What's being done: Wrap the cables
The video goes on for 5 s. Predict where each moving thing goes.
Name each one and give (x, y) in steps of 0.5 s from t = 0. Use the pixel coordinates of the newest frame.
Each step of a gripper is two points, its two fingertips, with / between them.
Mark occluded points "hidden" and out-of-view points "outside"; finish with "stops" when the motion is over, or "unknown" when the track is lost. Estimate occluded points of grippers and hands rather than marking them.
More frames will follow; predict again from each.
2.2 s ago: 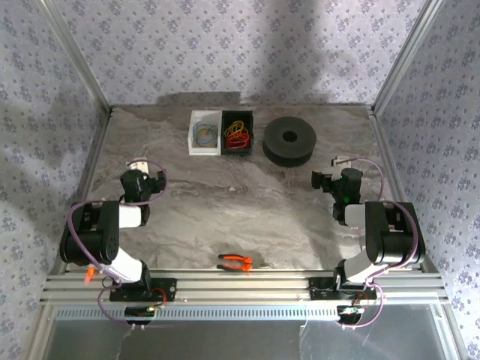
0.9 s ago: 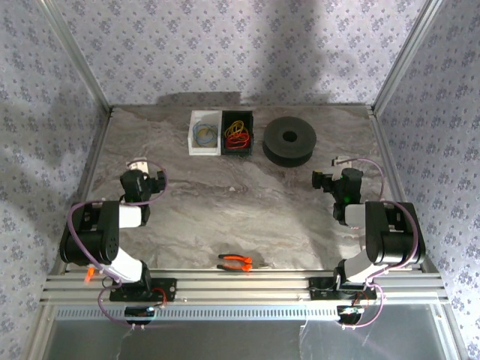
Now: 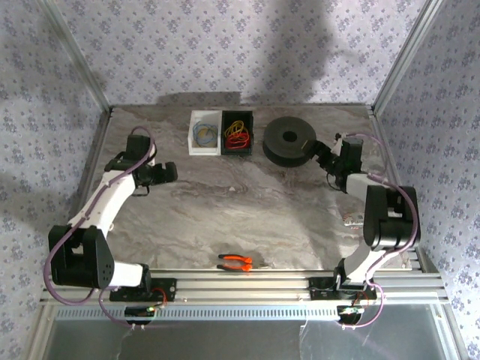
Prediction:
black spool: (289, 141) (289, 141) (286, 139) (296, 138) (298, 154) (262, 173) (237, 183) (232, 187) stops
robot's left gripper: (145, 179)/(171, 174) (153, 184)/(180, 181) stops
robot's right gripper: (306, 145)/(320, 157) (300, 141)/(308, 150) (303, 140)/(305, 143) (311, 135)/(311, 136) (312, 152)/(313, 152) (269, 168)/(270, 169) (255, 175)/(256, 175) (253, 183)/(255, 184) (249, 162)/(269, 161) (238, 134)/(259, 133) (237, 133)/(252, 132)

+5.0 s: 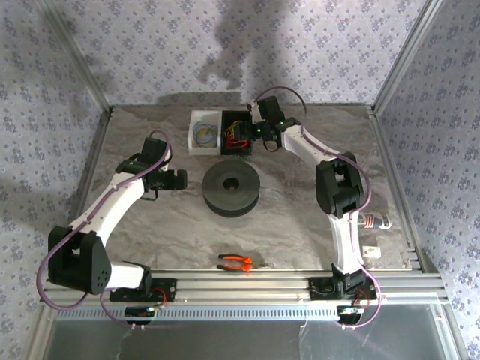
red cable: (238, 140) (238, 140) (238, 140) (237, 140) (236, 138) (235, 133) (233, 129) (232, 141) (230, 153) (229, 163) (228, 161)
robot's left gripper: (153, 182)/(181, 181) (153, 181)/(180, 181) (153, 181)/(180, 181) (153, 181)/(180, 181) (153, 181)/(180, 181) (152, 181)/(180, 181) (153, 180)/(180, 180) (174, 168)/(197, 166) (192, 158)/(203, 155) (203, 158)/(208, 158) (208, 160)/(211, 161)
robot's right gripper: (237, 133)/(252, 132) (238, 135)/(249, 135) (237, 135)/(245, 135) (237, 138)/(241, 138) (237, 137)/(237, 137) (236, 122)/(236, 122) (239, 124)/(240, 124) (241, 130)/(241, 130) (245, 162)/(245, 162) (243, 160)/(243, 160) (242, 158)/(242, 158)

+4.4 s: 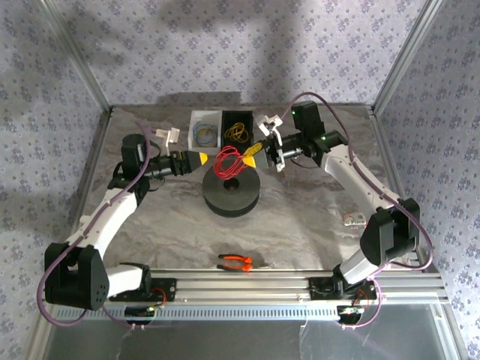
red cable: (229, 163) (228, 162) (227, 160) (225, 160) (223, 160) (225, 158) (232, 151) (237, 145) (237, 143) (234, 142) (231, 141)
robot's left gripper: (200, 157)/(206, 157) (207, 160)/(210, 160) (210, 160)/(213, 161) (211, 161)/(213, 162) (211, 161)/(212, 162) (212, 162)/(212, 162) (189, 156)/(189, 156) (163, 151)/(163, 151) (137, 150)/(137, 150) (112, 143)/(112, 143) (92, 140)/(92, 139)
robot's right gripper: (244, 160)/(244, 160) (242, 158)/(242, 158) (240, 158)/(240, 158) (238, 158)/(238, 157) (234, 159)/(234, 159) (236, 157)/(236, 157) (271, 143)/(271, 143) (315, 136)/(315, 136) (344, 137)/(344, 137) (363, 141)/(363, 141) (376, 143)/(376, 143)

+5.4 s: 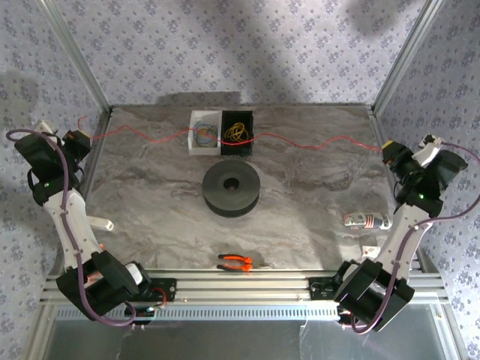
red cable: (229, 139) (231, 137) (231, 137) (228, 133) (227, 138) (225, 141) (222, 145) stops
robot's left gripper: (81, 135)/(82, 135) (76, 132)/(76, 132) (73, 130)/(73, 130) (83, 128)/(83, 128) (97, 133)/(97, 133) (101, 140)/(101, 140) (106, 140)/(106, 140) (107, 139)/(107, 139) (110, 141)/(110, 141) (113, 139)/(113, 139) (114, 136)/(114, 136)
robot's right gripper: (387, 144)/(387, 144) (399, 140)/(399, 141) (402, 140)/(402, 140) (383, 131)/(383, 131) (371, 120)/(371, 120) (345, 112)/(358, 118) (283, 112)/(307, 106) (193, 140)/(205, 119) (169, 146)/(177, 126) (165, 154)/(172, 140) (170, 145)/(171, 145)

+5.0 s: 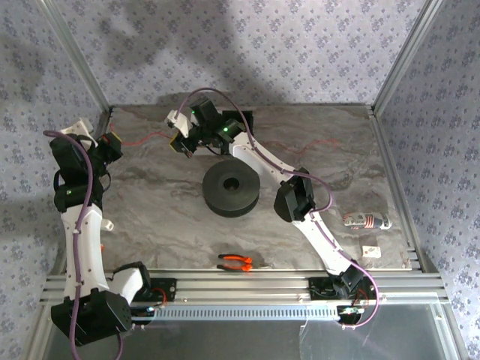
black spool: (231, 188) (231, 188) (231, 188) (231, 188) (231, 188) (231, 188) (231, 188) (231, 188) (226, 186) (214, 179) (201, 173)
red cable: (222, 145) (224, 145) (237, 145) (251, 146) (251, 142) (254, 134) (259, 137) (262, 141) stops
robot's left gripper: (114, 136)/(114, 136) (115, 136)/(115, 136) (115, 138)/(115, 138) (102, 135)/(102, 135) (116, 140)/(127, 134) (155, 173)/(177, 169) (186, 192)/(206, 188) (203, 183)/(217, 178) (211, 187)/(219, 183) (218, 172)/(218, 172) (196, 167)/(197, 167)
robot's right gripper: (171, 145)/(171, 145) (176, 148)/(177, 147) (183, 147)/(183, 147) (200, 150)/(200, 150) (204, 147)/(204, 147) (204, 123)/(204, 123) (207, 127)/(207, 127) (210, 133)/(210, 133) stops

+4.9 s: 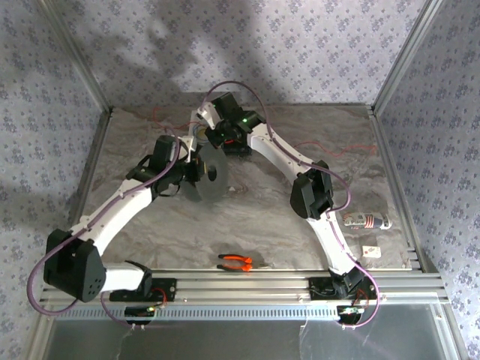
black spool: (205, 174) (183, 169) (178, 169) (177, 172) (177, 176) (176, 181) (173, 180) (169, 175) (165, 170) stops
red cable: (263, 141) (263, 142) (263, 143) (263, 144) (264, 145) (265, 146) (267, 151) (269, 159) (272, 166) stops
robot's left gripper: (202, 167)/(203, 167) (185, 165)/(186, 165) (184, 164)/(186, 164) (179, 167)/(187, 167) (157, 153)/(182, 155) (148, 177)/(167, 176) (161, 177)/(162, 177) (155, 171)/(156, 171) (148, 163)/(149, 163) (148, 161)/(150, 161) (146, 157)/(155, 156)
robot's right gripper: (210, 134)/(210, 134) (210, 136)/(210, 136) (210, 137)/(210, 136) (210, 138)/(210, 137) (209, 138)/(210, 138) (210, 139)/(210, 139) (212, 140)/(212, 140) (215, 146)/(215, 145) (214, 168)/(214, 168) (217, 178)/(217, 178) (216, 171)/(217, 171)

